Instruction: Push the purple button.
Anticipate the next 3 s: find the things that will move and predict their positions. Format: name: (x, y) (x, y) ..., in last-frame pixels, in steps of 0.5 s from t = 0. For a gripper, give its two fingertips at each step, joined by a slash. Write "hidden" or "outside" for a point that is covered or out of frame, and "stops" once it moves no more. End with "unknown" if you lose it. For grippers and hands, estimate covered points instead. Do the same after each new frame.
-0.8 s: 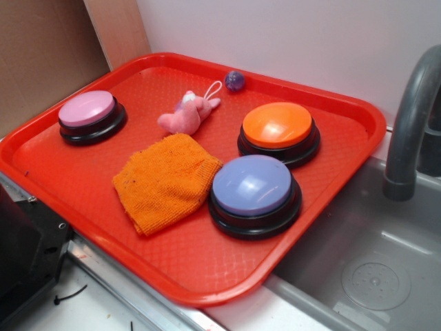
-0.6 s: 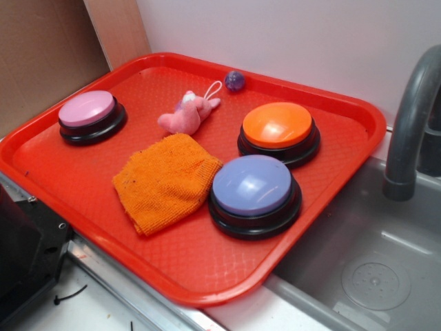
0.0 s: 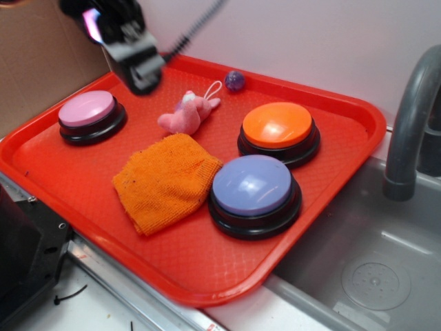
robot's right gripper: (117, 45)/(149, 81) (199, 145)/(213, 198) (222, 157)/(231, 206) (230, 162)/(237, 211) (263, 167)/(272, 216) (215, 132)/(222, 181) (184, 107)/(192, 156)

